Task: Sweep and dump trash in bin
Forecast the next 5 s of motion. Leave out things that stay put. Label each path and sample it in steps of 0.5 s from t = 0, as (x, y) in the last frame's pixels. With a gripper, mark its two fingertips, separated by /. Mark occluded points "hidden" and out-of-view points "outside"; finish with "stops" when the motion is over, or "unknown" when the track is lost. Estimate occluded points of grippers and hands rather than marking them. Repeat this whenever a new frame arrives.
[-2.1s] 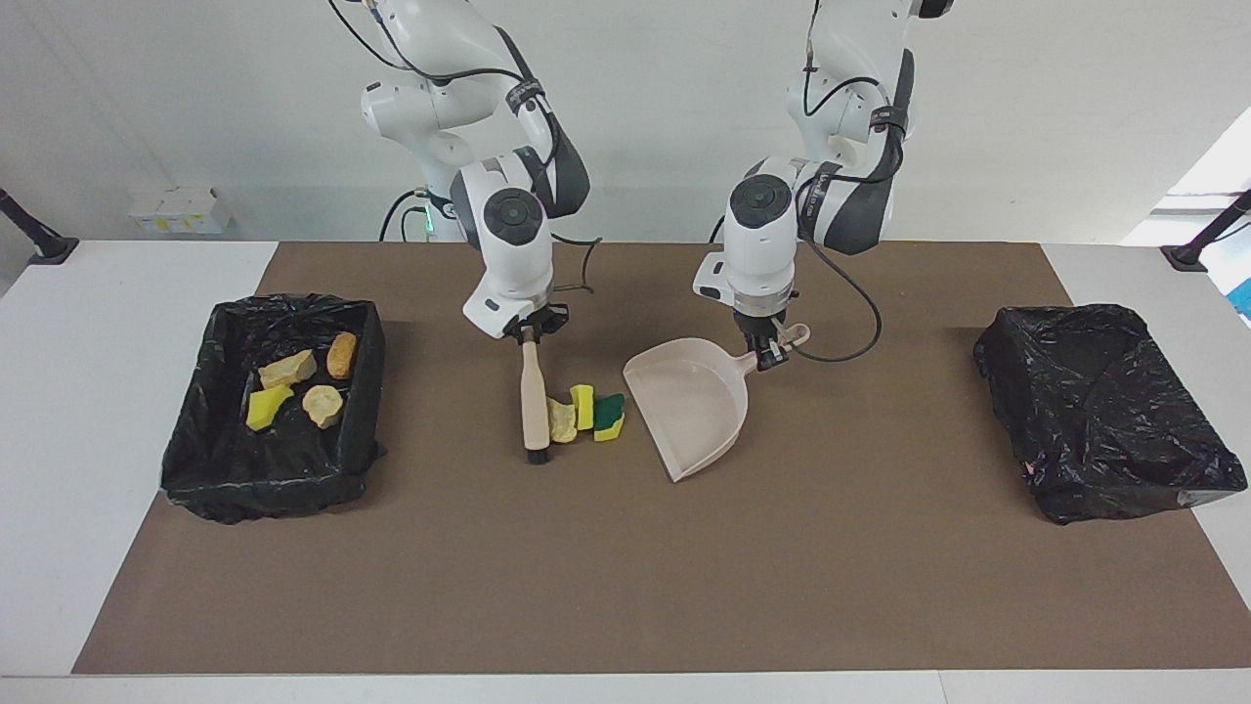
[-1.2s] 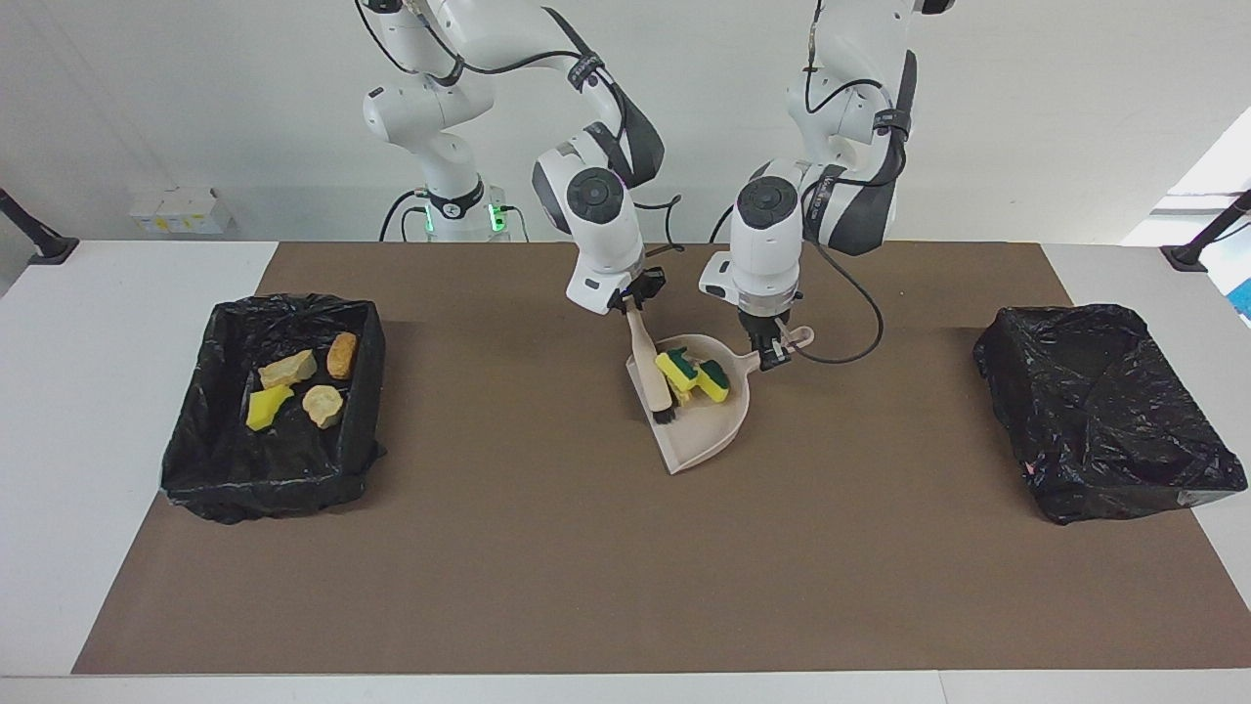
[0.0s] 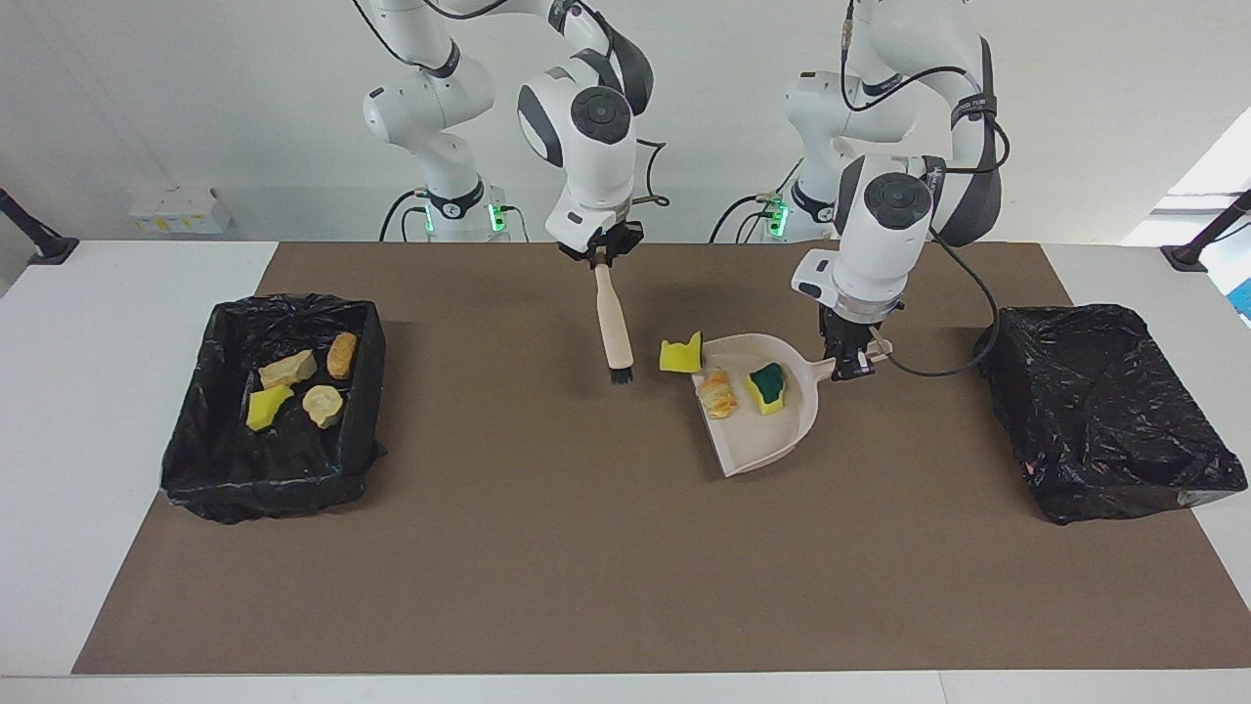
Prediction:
beige hand brush: (614, 323) (616, 325) (651, 331) (673, 332) (706, 331) (732, 337) (699, 326) (691, 291) (682, 287) stops
pale pink dustpan: (762, 399) (797, 399) (828, 399) (839, 397) (817, 392) (808, 391) (819, 389) (906, 385) (1046, 351) (1124, 342) (1160, 347)
yellow sponge piece: (680, 354) (705, 362) (711, 377) (718, 379) (748, 381) (774, 385) (782, 383) (867, 377) (1001, 345) (1071, 336) (1071, 354)
green and yellow sponge piece: (766, 387) (801, 387) (831, 387) (845, 387) (829, 387) (829, 387) (841, 387) (928, 377) (1067, 345) (1146, 336) (1164, 347)
golden pastry piece: (717, 393) (752, 393) (783, 396) (797, 397) (798, 395) (808, 403) (818, 402) (908, 395) (1049, 362) (1119, 354) (1118, 372)
robot's left gripper: (830, 363)/(838, 378) (868, 366)/(876, 382) (893, 364)/(901, 379) (915, 364)/(924, 378) (882, 365)/(888, 379) (877, 363)/(883, 377) (884, 363)/(891, 378) (982, 351)/(992, 366) (1129, 307)/(1145, 320) (1225, 297)/(1239, 312) outside
robot's right gripper: (593, 266)/(607, 264) (597, 270)/(610, 268) (635, 281)/(648, 280) (658, 287)/(670, 285) (690, 285)/(703, 284) (721, 290)/(734, 288) (685, 277)/(698, 277) (678, 245)/(690, 245) (665, 246)/(683, 246) (651, 235)/(697, 234) (603, 237)/(656, 227)

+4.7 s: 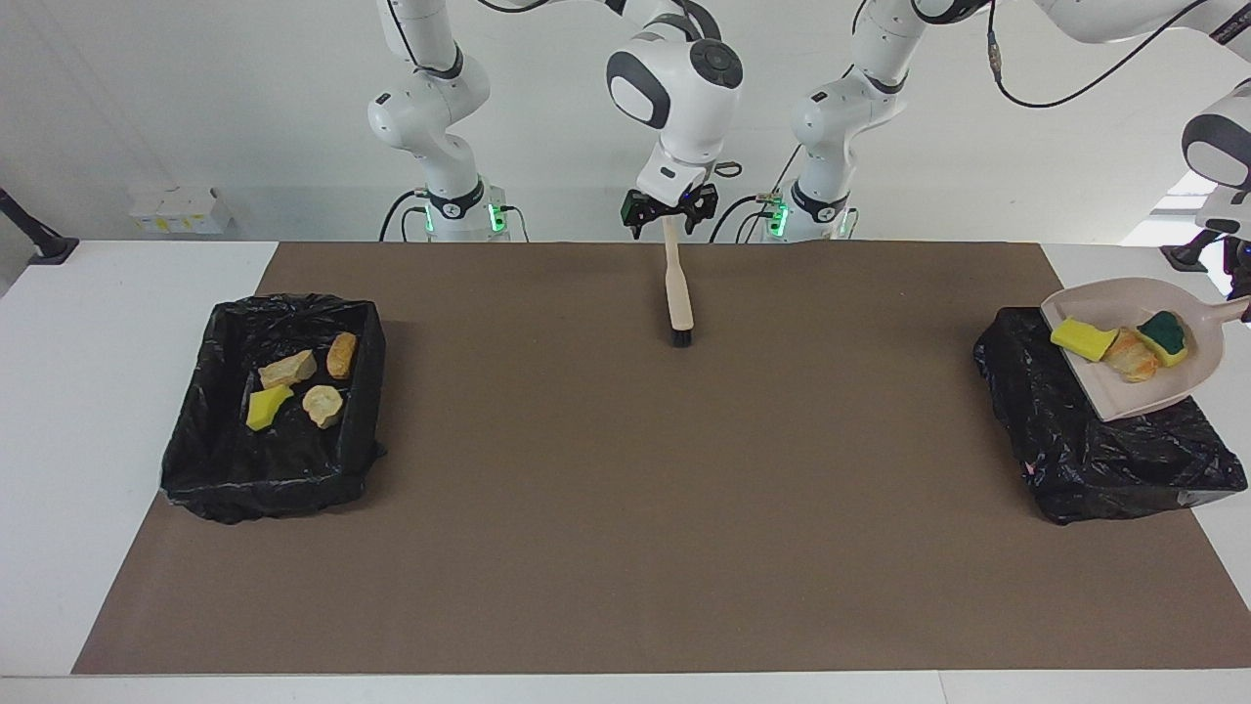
pale pink dustpan: (1140, 344) (1172, 348) (1200, 322) (1204, 309) (1174, 323) (1049, 380) (934, 425) (842, 451) (764, 456) (717, 459) (701, 457)
yellow sponge piece: (1083, 338) (1064, 363) (1071, 366) (1071, 365) (1071, 364) hidden (1071, 364) stops
green and yellow sponge piece: (1163, 338) (1165, 352) (1187, 336) (1168, 346) (1136, 375) stops
golden pastry piece: (1130, 356) (1110, 383) (1116, 395) stops
robot's left gripper: (1241, 300)/outside outside outside outside outside (1122, 300)/(1142, 314) (944, 344)/(965, 351) (834, 369)/(854, 370) (741, 375)/(759, 376) (692, 384)/(709, 384) (680, 387)/(700, 387)
robot's right gripper: (637, 236)/(685, 231) (584, 242)/(638, 229) (486, 273)/(544, 253) (397, 284)/(466, 271) (299, 299)/(374, 297) (279, 290)/(352, 290) (277, 275)/(348, 277) stops

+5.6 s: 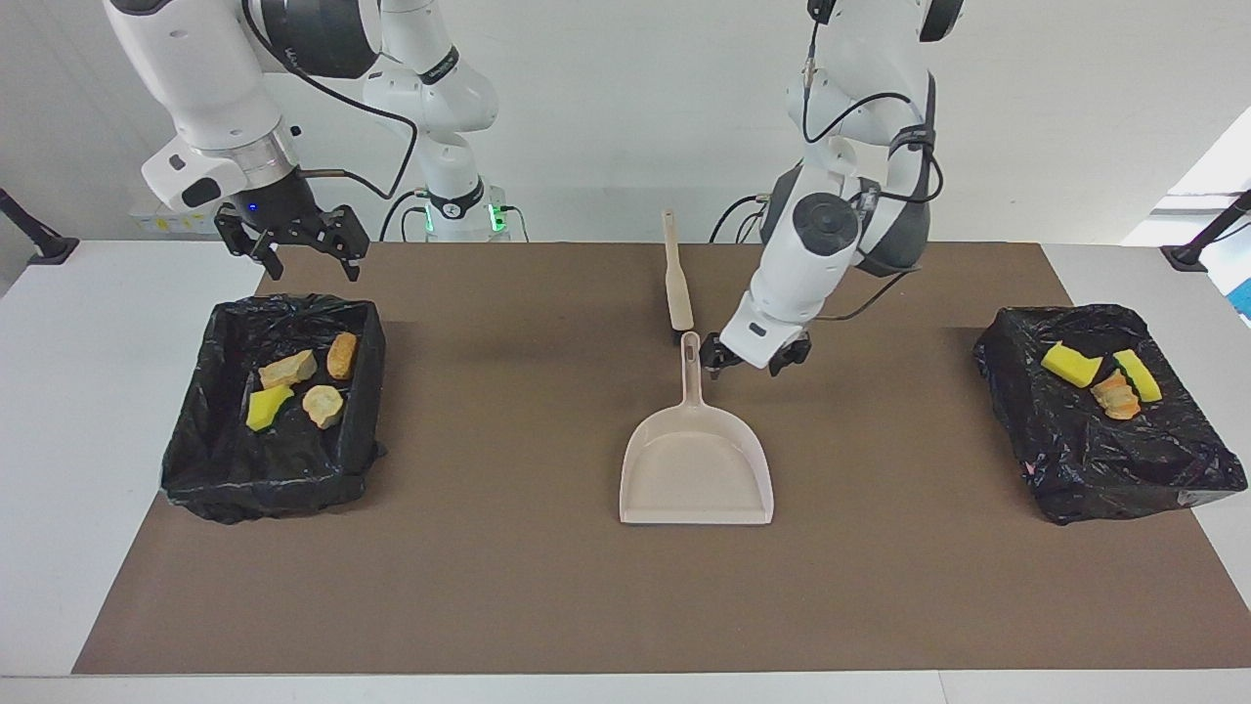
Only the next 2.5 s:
robot's left gripper: (714, 376)/(769, 373) (849, 323)/(908, 324) (955, 254)/(1019, 258) (989, 228)/(1058, 231) (993, 232)/(1064, 234) unknown

